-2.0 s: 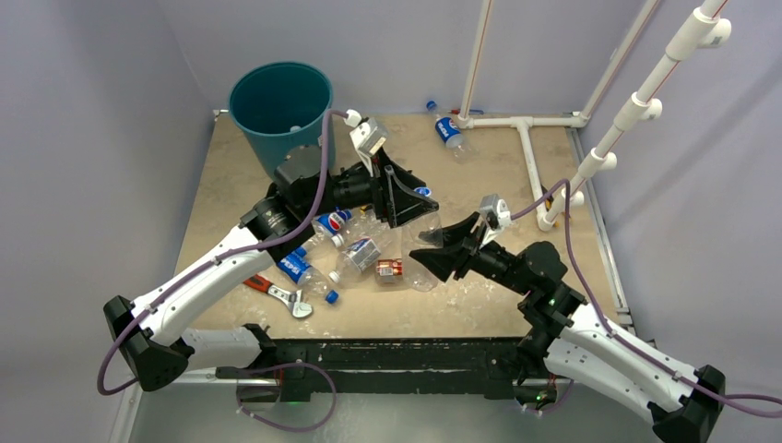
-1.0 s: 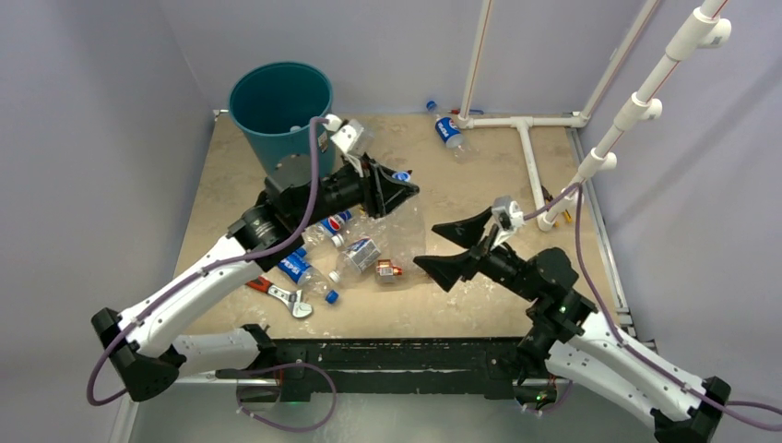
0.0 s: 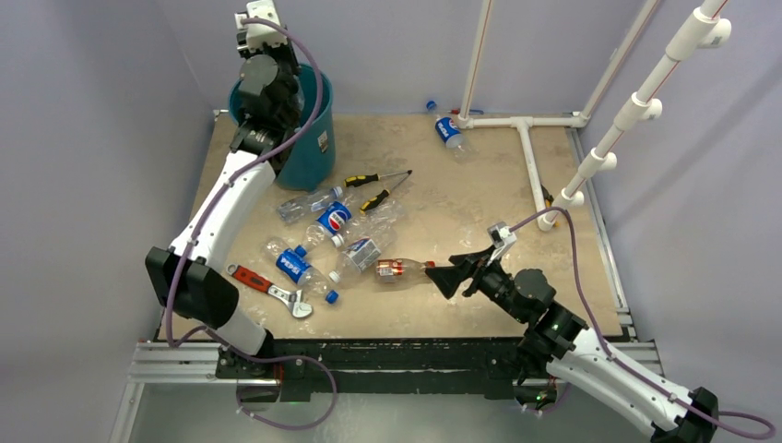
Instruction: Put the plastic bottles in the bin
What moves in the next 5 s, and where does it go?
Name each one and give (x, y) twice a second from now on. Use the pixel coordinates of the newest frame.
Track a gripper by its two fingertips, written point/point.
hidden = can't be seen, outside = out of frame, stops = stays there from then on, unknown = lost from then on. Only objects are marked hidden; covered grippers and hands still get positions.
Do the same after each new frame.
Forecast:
small bottle with red cap and red label: (403, 270) (403, 270) (403, 270) (403, 270) (403, 270) (402, 270) (400, 268) (402, 268) (415, 273) (426, 278) (421, 277)
robot's left gripper: (262, 37)/(276, 34) (288, 56)/(301, 54) (273, 58)/(313, 51) (280, 119)/(315, 112) (286, 229)/(316, 211) (294, 244)/(319, 226) (302, 247)/(326, 231) (300, 251)/(324, 236) (301, 251)/(325, 238) stops
robot's right gripper: (426, 269)/(448, 257) (427, 269)/(449, 258) (428, 267)/(452, 258) (422, 253)/(450, 248) (426, 267)/(450, 270) (426, 268)/(442, 288) (408, 256)/(420, 272) (407, 251)/(420, 258) (413, 252)/(427, 252) (409, 266)/(438, 264) (407, 295)/(437, 290)

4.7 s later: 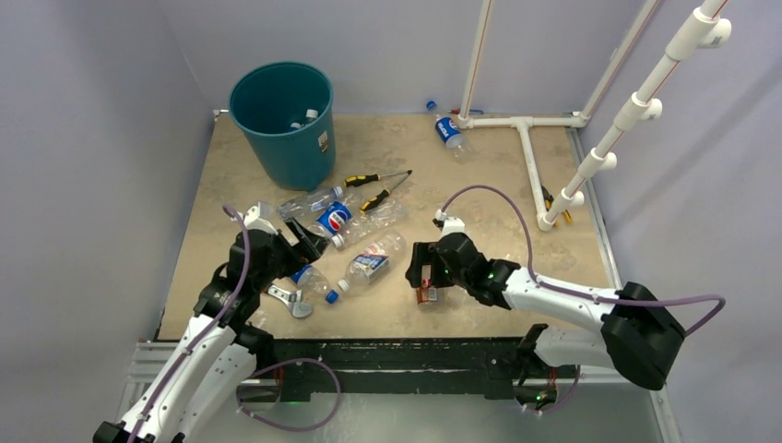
small bottle with red cap and red label: (425, 278) (417, 275) (416, 258) (410, 257) (398, 251) (397, 248) (396, 247) (395, 245) (395, 238) (379, 203) (321, 101)
robot's left gripper: (303, 254)/(327, 240) (306, 254)/(330, 240) (309, 223)/(333, 212) (347, 186)/(358, 202) (383, 212)/(391, 234) (399, 221)/(403, 233) (402, 221)/(405, 231) (398, 218)/(403, 228) (399, 212)/(403, 222) (379, 174)/(389, 184) (298, 72)/(318, 72)
robot's right gripper: (407, 274)/(438, 271) (408, 294)/(430, 291) (409, 273)/(423, 264) (404, 282)/(410, 263) (395, 274)/(402, 254) (391, 272)/(398, 252) (391, 272)/(397, 252) (391, 280)/(402, 252) (386, 271)/(393, 254) (391, 268)/(407, 244) (416, 253)/(440, 246)

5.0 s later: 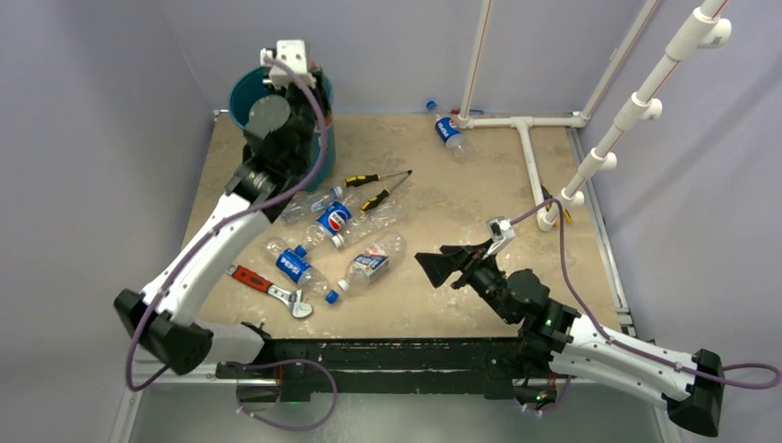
small bottle with red cap and red label: (320, 100) (300, 100) (287, 100) (290, 98) hidden hidden hidden hidden hidden hidden hidden
robot's left gripper: (297, 71)/(317, 71) (260, 54)/(278, 50) (269, 72)/(284, 67) (272, 93)/(309, 82) (264, 117)/(299, 105) (310, 216)/(344, 214) (305, 233)/(339, 233) (338, 267)/(365, 269) (356, 284)/(381, 286) (359, 283)/(382, 282) (358, 273)/(384, 272)
robot's right gripper: (416, 254)/(440, 247) (419, 264)/(442, 257) (420, 265)/(444, 258) (424, 266)/(450, 260) (420, 253)/(450, 250) (387, 250)/(416, 250) (382, 258)/(409, 261) (385, 220)/(407, 221) (387, 233)/(404, 233) (405, 258)/(418, 257) (401, 242)/(427, 240)

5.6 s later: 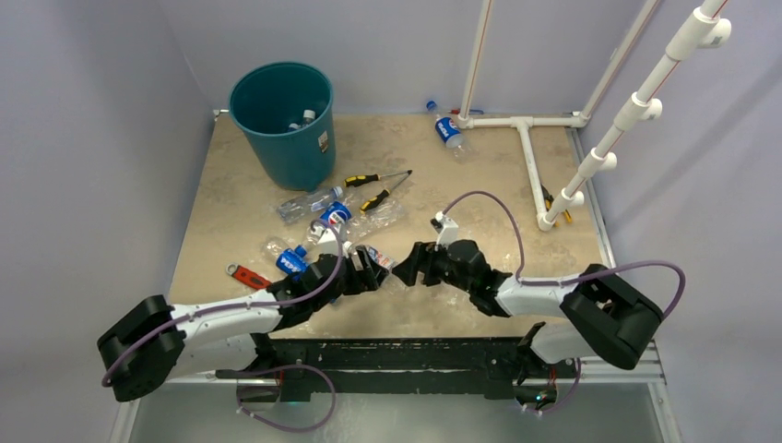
labeled water bottle with white cap: (382, 263) (388, 259) (391, 257) (388, 256) (384, 255) (381, 255) (395, 246) (408, 246) (413, 243) (410, 245) (407, 244)
robot's left gripper: (362, 273)/(386, 270) (380, 271)/(404, 271) (370, 256)/(397, 259) (323, 251)/(354, 248) (320, 256)/(351, 252) (318, 253)/(350, 251) (320, 189)/(356, 200) (385, 195)/(407, 226) (395, 198)/(411, 227) (415, 202)/(421, 213) (421, 206)/(424, 212)
robot's right gripper: (393, 268)/(414, 264) (402, 273)/(421, 268) (404, 264)/(426, 258) (394, 263)/(421, 251) (386, 279)/(410, 264) (387, 279)/(406, 266) (394, 276)/(408, 255) stops

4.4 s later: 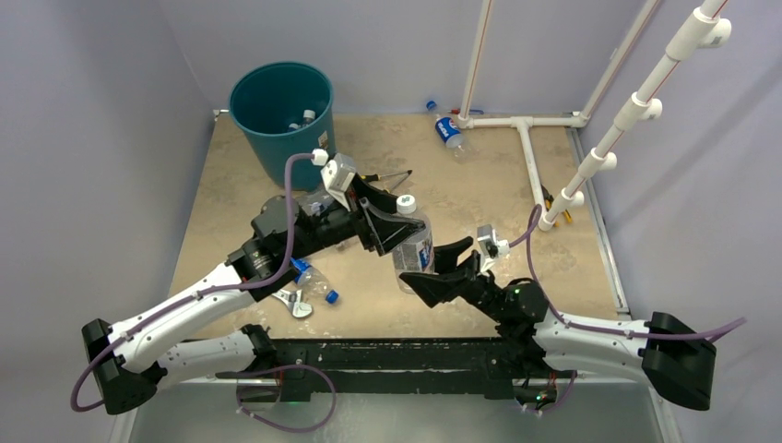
labeled water bottle with white cap: (411, 245) (408, 244) (404, 244) (357, 190) (304, 107) (293, 98) hidden (286, 124) stops
robot's left gripper: (412, 203)/(423, 222) (419, 204)/(423, 213) (412, 200)/(417, 209) (357, 151)/(368, 158) (274, 44)/(290, 42) (272, 49)/(286, 47) (261, 75)/(302, 65) (231, 115)/(273, 99) (240, 198)/(277, 178) (242, 231)/(278, 214) (253, 240)/(289, 225)
robot's right gripper: (401, 272)/(408, 250) (400, 274)/(407, 252) (393, 275)/(404, 246) (412, 265)/(428, 239) (419, 268)/(437, 245) (415, 281)/(435, 260) (411, 279)/(434, 260) (402, 267)/(426, 254) (375, 248)/(407, 244) (403, 214)/(435, 220) (441, 182)/(470, 196)

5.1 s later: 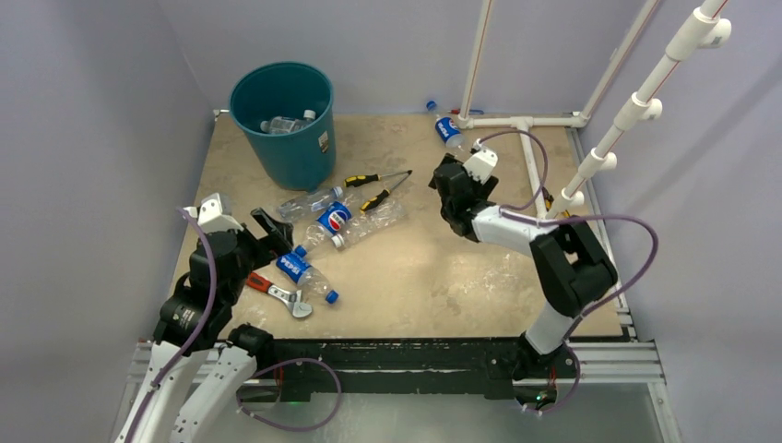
Pepsi bottle with blue cap: (448, 131) (448, 131) (448, 131) (448, 130) (447, 129) (446, 128) (448, 126) (425, 155) (405, 194) (408, 214) (409, 224)
robot's left gripper: (255, 239)/(290, 225) (272, 236)/(304, 222) (285, 237)/(315, 223) (291, 236)/(320, 223) (294, 236)/(322, 223) (297, 242)/(324, 228) (296, 242)/(323, 228) (281, 216)/(308, 205) (305, 173)/(325, 184) (351, 174)/(358, 198) (398, 199)/(405, 226)
robot's right gripper: (445, 173)/(475, 188) (444, 149)/(474, 160) (453, 138)/(482, 147) (442, 140)/(471, 145) (437, 142)/(467, 146) (438, 149)/(465, 150) (448, 154)/(468, 155) (399, 193)/(421, 187) (407, 227)/(422, 213) (408, 257)/(415, 241) (408, 260)/(412, 242)

